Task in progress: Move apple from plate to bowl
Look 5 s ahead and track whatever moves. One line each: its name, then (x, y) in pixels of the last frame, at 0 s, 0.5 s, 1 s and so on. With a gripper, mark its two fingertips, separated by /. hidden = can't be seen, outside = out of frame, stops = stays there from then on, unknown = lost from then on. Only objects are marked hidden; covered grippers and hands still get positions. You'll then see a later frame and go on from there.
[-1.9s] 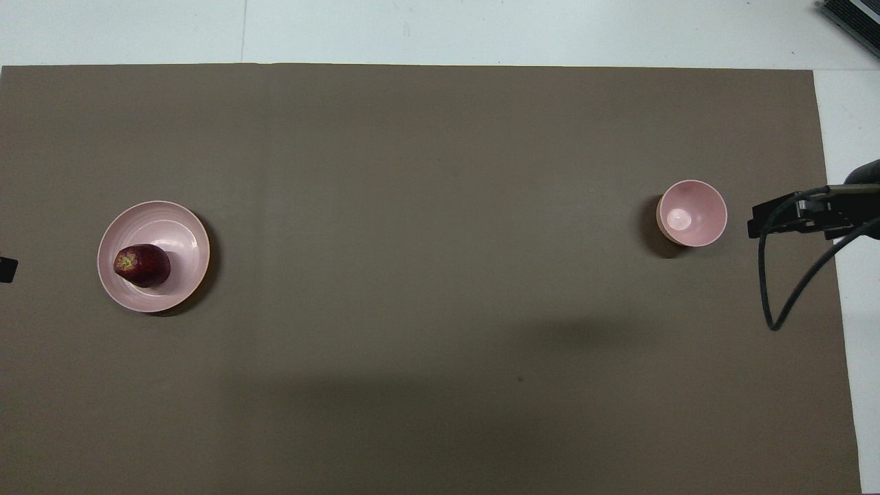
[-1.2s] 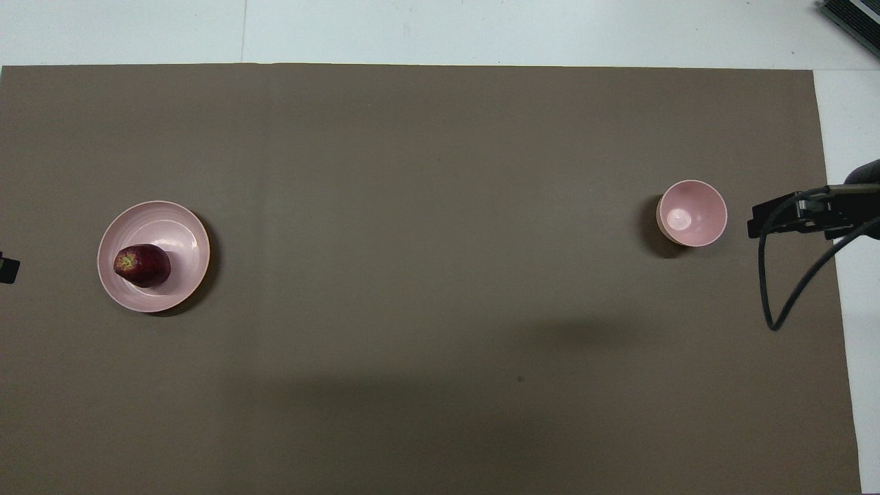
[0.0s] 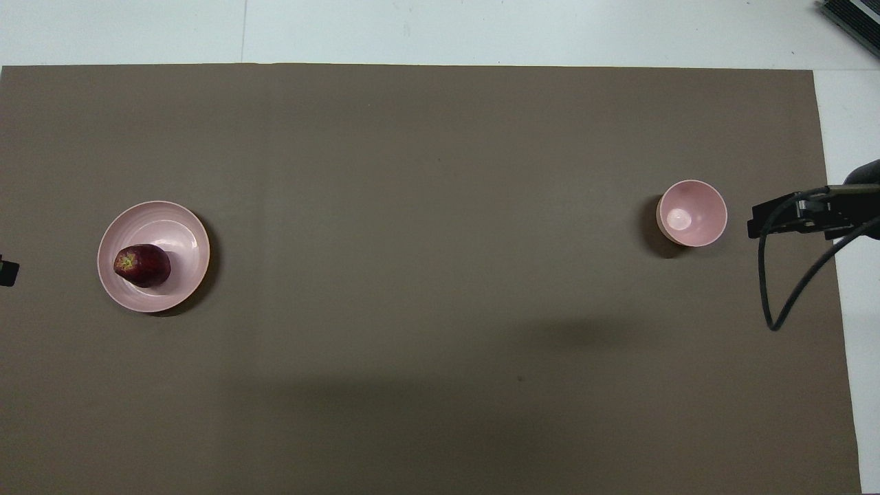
dark red apple: (142, 265) (142, 265) (142, 265) (142, 265) (142, 265) (142, 265) (142, 264) (146, 256) (180, 244) (253, 234) (323, 230)
robot's left gripper: (5, 274)/outside (16, 268)/outside (58, 244)/outside (112, 255)/(52, 241) (150, 267)/(98, 253) (156, 265)/(106, 254) (155, 270)/(116, 261) (159, 257)/(118, 250) (216, 240)/(179, 240) (287, 228)/(259, 236) (356, 224)/(335, 239)
robot's right gripper: (825, 231)/(753, 230) (825, 231)/(753, 230) (825, 232)/(753, 230) (824, 234)/(752, 232) (824, 234)/(752, 232) (824, 234)/(752, 233) (830, 237)/(758, 235) (826, 258)/(755, 247) (724, 281)/(671, 246) (615, 261)/(581, 211) (539, 247)/(525, 188)

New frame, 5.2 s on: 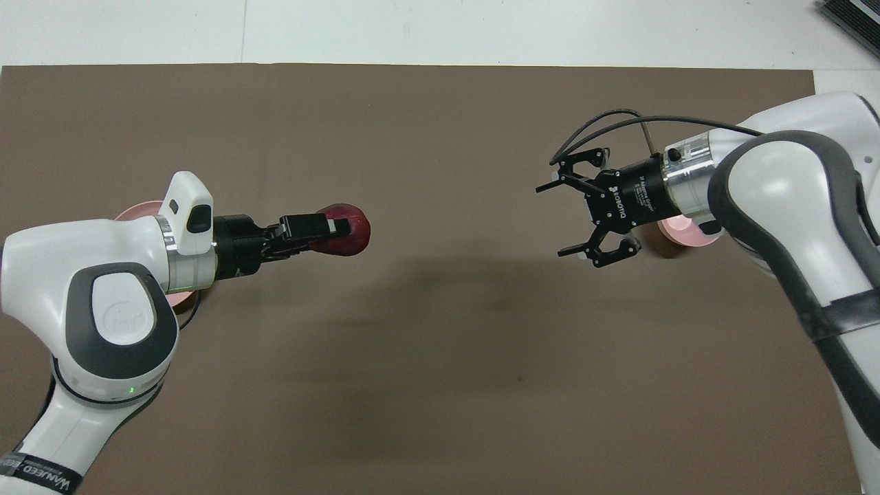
dark red apple: (341, 230) (406, 219) (415, 209) (420, 208) (426, 213) (440, 209) (485, 201) (562, 198) (649, 194) (705, 198) (707, 208)
robot's left gripper: (372, 220)/(353, 238) (402, 210)/(385, 232) (413, 198)/(395, 220) (427, 204)/(408, 225) (427, 202)/(408, 224) (429, 202)/(406, 228) (420, 197)/(397, 225) (373, 194)/(340, 212) (287, 230)/(242, 229) (165, 227)/(105, 215) (74, 242)/outside
robot's right gripper: (518, 243)/(509, 183) (457, 239)/(455, 178) (433, 247)/(432, 185) (420, 242)/(421, 179) (414, 238)/(415, 185) (421, 232)/(422, 180) (479, 225)/(474, 176) (564, 219)/(548, 178) (652, 205)/(625, 173) (724, 207)/(691, 184) (710, 223)/(677, 201)

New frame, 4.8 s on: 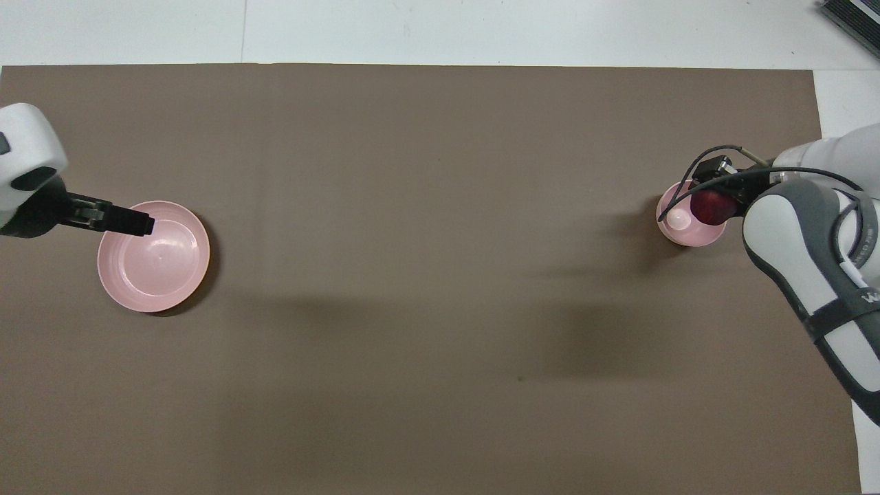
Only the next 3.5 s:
dark red apple: (714, 203) (694, 217) (685, 213) stops
robot's left gripper: (101, 235)/(29, 219) (33, 258)/outside (18, 271)/outside (8, 272)/outside (5, 272)/outside stops
robot's right gripper: (717, 225)/(684, 203) (714, 221)/(674, 195) (759, 205)/(707, 191) (817, 216)/(754, 203) (856, 245)/(786, 231) (852, 243)/(782, 230) (856, 235)/(785, 223) (859, 232)/(787, 220)

